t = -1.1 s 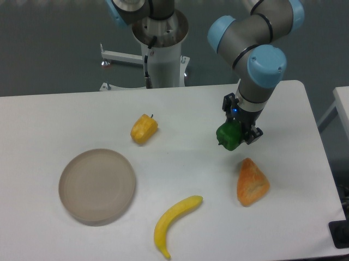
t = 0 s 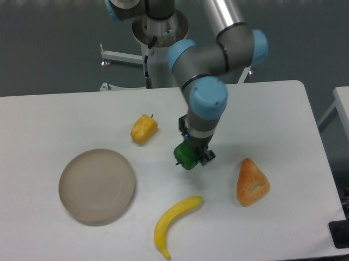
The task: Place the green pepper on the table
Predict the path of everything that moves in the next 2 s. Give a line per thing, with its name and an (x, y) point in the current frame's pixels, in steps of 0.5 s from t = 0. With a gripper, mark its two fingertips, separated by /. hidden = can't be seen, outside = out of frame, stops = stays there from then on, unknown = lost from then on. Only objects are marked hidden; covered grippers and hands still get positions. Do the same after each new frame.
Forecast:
green bell pepper: (186, 156) (175, 159) (177, 158) stops
gripper: (194, 153)/(192, 149) (184, 162)/(174, 147) (202, 164)/(185, 141) (241, 147)/(221, 125) (243, 144)/(225, 121)

